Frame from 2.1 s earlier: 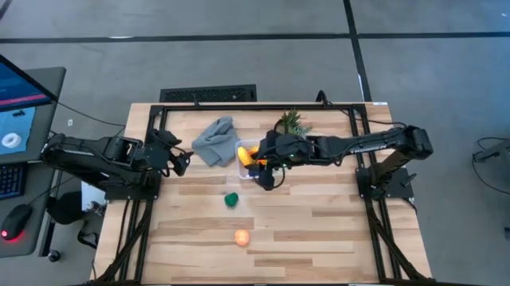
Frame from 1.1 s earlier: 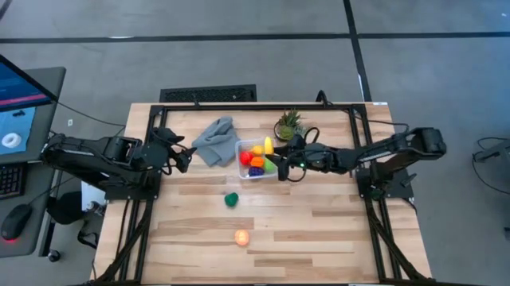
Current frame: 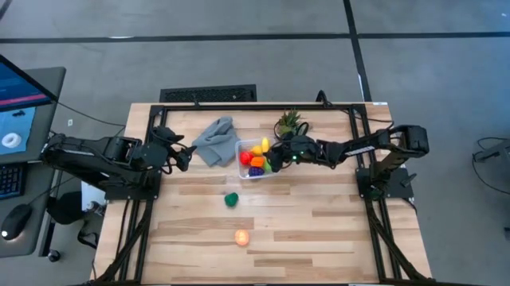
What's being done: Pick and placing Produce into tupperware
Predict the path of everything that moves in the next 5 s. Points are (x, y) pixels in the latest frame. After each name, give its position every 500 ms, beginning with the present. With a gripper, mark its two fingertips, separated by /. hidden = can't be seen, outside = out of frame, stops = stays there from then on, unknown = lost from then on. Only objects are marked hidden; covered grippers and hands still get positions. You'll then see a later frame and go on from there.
yellow toy banana: (265, 148) (265, 149) (264, 154) (264, 165) stops
robot's left gripper: (185, 136)/(196, 146) (185, 136)/(196, 146) (185, 136)/(196, 146) (185, 136)/(196, 146) (185, 137)/(196, 146) (186, 136)/(197, 146) (194, 142)/(204, 153) (209, 163)/(215, 178) (213, 182)/(216, 197) (218, 184)/(223, 199) (225, 188)/(230, 203)
robot's right gripper: (263, 154)/(267, 149) (264, 156)/(268, 151) (262, 157)/(267, 152) (261, 158)/(267, 152) (257, 162)/(262, 154) (268, 162)/(271, 152) (284, 165)/(288, 154) (294, 173)/(299, 161) (304, 180)/(309, 170) (309, 185)/(315, 174) (313, 188)/(318, 176)

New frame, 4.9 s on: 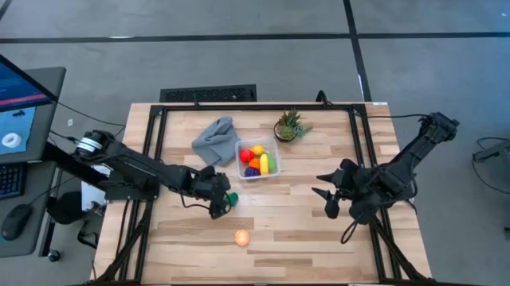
robot's left gripper: (224, 188)/(228, 203) (227, 189)/(232, 204) (227, 187)/(234, 201) (228, 187)/(235, 202) (230, 185)/(238, 200) (232, 193)/(240, 207) (230, 192)/(237, 207) (226, 190)/(234, 205) stops

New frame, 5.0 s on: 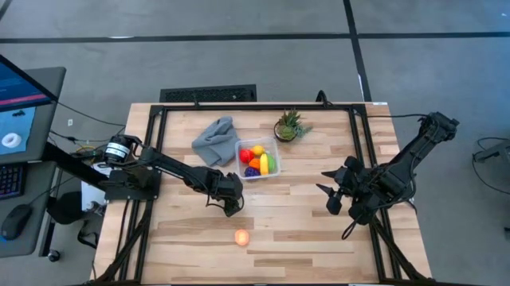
robot's left gripper: (226, 189)/(233, 203) (226, 189)/(233, 203) (226, 190)/(232, 200) (227, 191)/(232, 200) (227, 192)/(232, 200) (227, 190)/(231, 198) (228, 191)/(232, 199) (232, 186)/(237, 193) (235, 181)/(240, 188) stops

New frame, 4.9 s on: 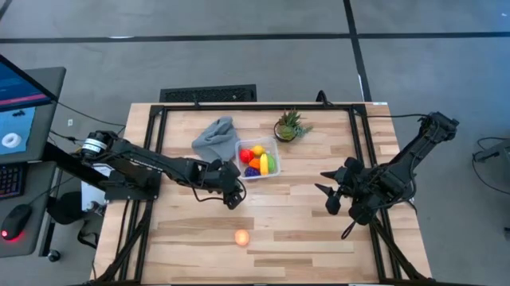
dark green toy vegetable: hidden (236, 184) (236, 176) (239, 165) (240, 155) (247, 153) (249, 153) (251, 153) (253, 153) stops
robot's left gripper: (237, 182)/(242, 190) (240, 179)/(245, 187) (240, 169)/(245, 178) (243, 160)/(248, 168) (243, 148)/(248, 156) (251, 154)/(255, 162) (255, 149)/(259, 157) stops

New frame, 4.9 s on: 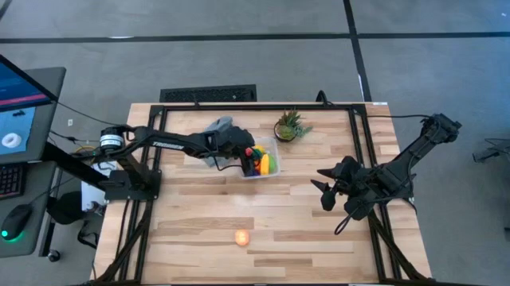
robot's left gripper: (256, 146)/(261, 157) (246, 150)/(250, 163) (239, 162)/(241, 176) (232, 182)/(232, 196) (222, 212)/(217, 227) (223, 208)/(224, 223) (228, 228)/(236, 237) (229, 229)/(239, 237) (235, 227)/(246, 233) (247, 233)/(256, 240) (249, 230)/(258, 238)
robot's right gripper: (311, 181)/(318, 171) (311, 181)/(318, 171) (311, 178)/(317, 168) (310, 178)/(316, 169) (307, 182)/(314, 174) (299, 200)/(306, 191) (312, 216)/(316, 204) (316, 222)/(319, 210) stops

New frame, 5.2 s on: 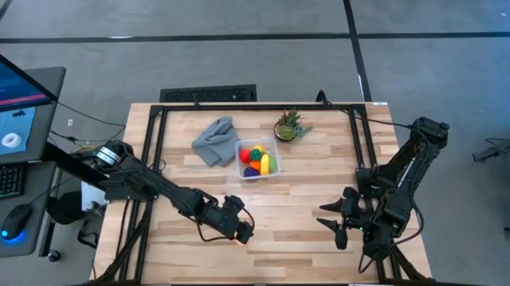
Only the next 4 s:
robot's left gripper: (242, 228)/(252, 234) (231, 224)/(245, 231) (229, 225)/(247, 232) (232, 230)/(250, 240) stops

